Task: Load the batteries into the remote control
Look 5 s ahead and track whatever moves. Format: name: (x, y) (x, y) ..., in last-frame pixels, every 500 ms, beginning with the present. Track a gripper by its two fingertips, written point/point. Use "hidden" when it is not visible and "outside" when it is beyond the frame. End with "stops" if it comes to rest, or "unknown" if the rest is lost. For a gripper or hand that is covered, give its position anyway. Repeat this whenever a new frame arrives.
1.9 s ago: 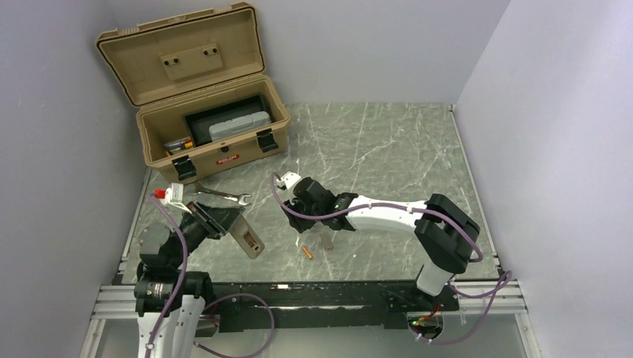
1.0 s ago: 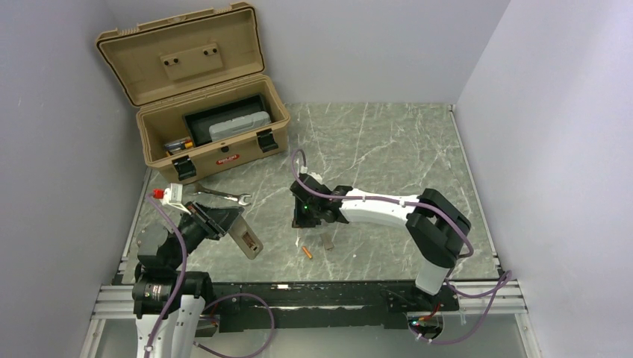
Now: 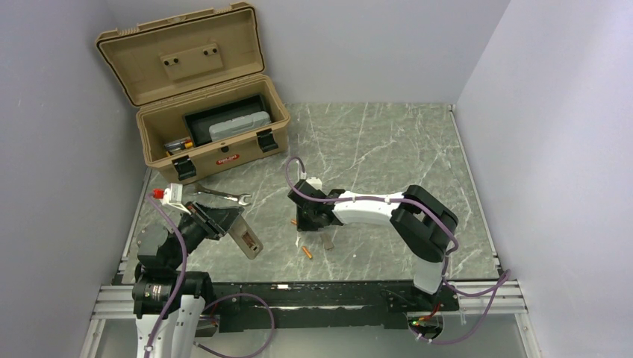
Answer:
robot's right gripper: (301, 228)/(301, 228) (301, 223)/(301, 223) (305, 218)/(305, 218) (310, 214)/(310, 214) (308, 211)/(308, 211) (301, 210)/(301, 210) (292, 214)/(292, 213) (284, 215)/(295, 212) (291, 223)/(300, 217) (283, 229)/(291, 220) (287, 230)/(294, 220)

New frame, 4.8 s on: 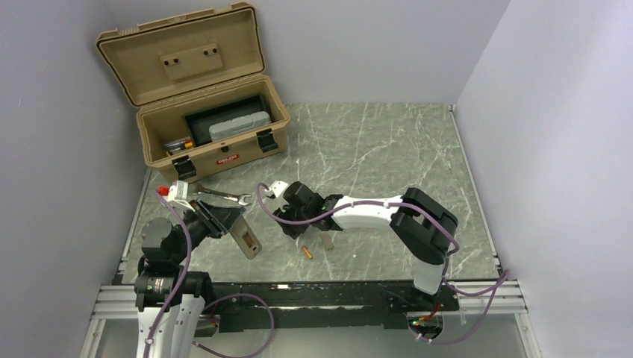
beige remote control: (243, 234) (242, 235) (242, 236) (246, 233) (253, 227) (267, 225) (279, 224) stops
robot's left gripper: (239, 208)/(242, 207) (239, 208)/(242, 208) (238, 209)/(241, 208) (241, 210)/(243, 209) (242, 206)/(243, 203) (275, 210)/(276, 208) (269, 198)/(270, 197) stops
robot's right gripper: (285, 232)/(292, 222) (289, 229)/(295, 222) (290, 226)/(290, 225) (300, 214)/(301, 213) (307, 216)/(307, 215) (308, 220)/(309, 219) (301, 236)/(302, 235) (294, 227)/(294, 227) (291, 227)/(292, 227) stops

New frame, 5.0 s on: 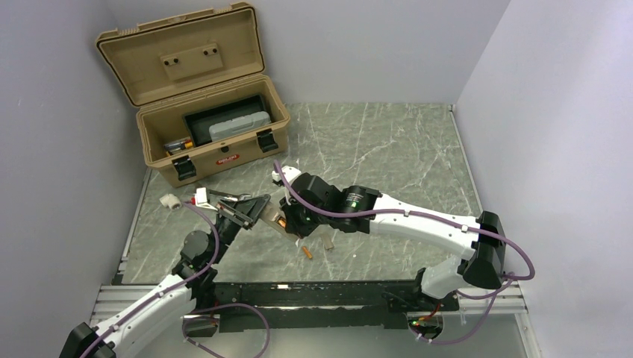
beige remote control: (278, 222) (278, 222) (280, 222) (280, 222) (282, 228) (286, 236) (288, 241) stops
orange battery: (284, 223) (284, 225) (285, 225) (285, 225) (287, 232) (291, 241) (293, 248) stops
robot's left gripper: (268, 196)/(268, 194) (269, 196)/(269, 195) (270, 196)/(270, 194) (270, 195)/(270, 193) (273, 198)/(273, 197) (282, 209)/(281, 208) (286, 212)/(285, 211) stops
robot's right gripper: (288, 228)/(289, 228) (287, 230)/(291, 226) (287, 231)/(293, 225) (288, 229)/(295, 222) (295, 227)/(300, 216) (304, 257)/(303, 240) (300, 267)/(296, 249) (302, 274)/(296, 254) (297, 272)/(290, 251) stops

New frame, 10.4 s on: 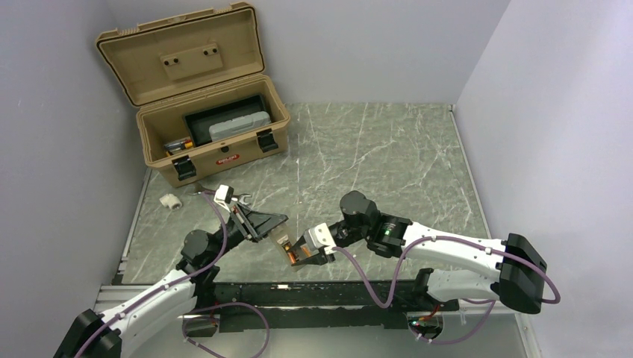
robot's right gripper: (291, 264)/(287, 252) (289, 263)/(285, 253) (289, 262)/(284, 252) (289, 262)/(284, 252) (288, 262)/(283, 252) (287, 261)/(282, 251) (286, 261)/(281, 251) (283, 257)/(279, 248) (283, 256)/(279, 247) (283, 252)/(279, 242) (286, 241)/(284, 230)

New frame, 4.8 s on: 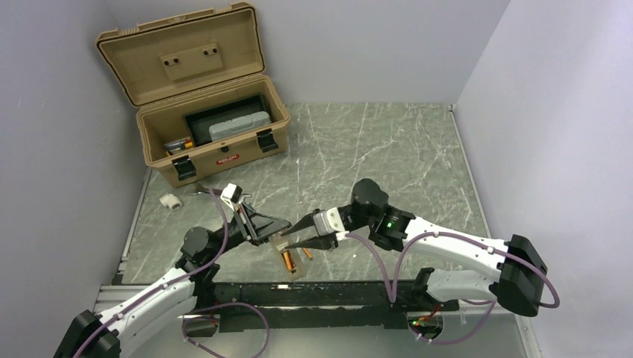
robot's right gripper: (285, 247)/(281, 237) (292, 230)/(292, 225) (294, 230)/(305, 216) (292, 235)/(301, 226) (287, 236)/(293, 230) (286, 236)/(289, 233) (285, 236)/(287, 234) stops

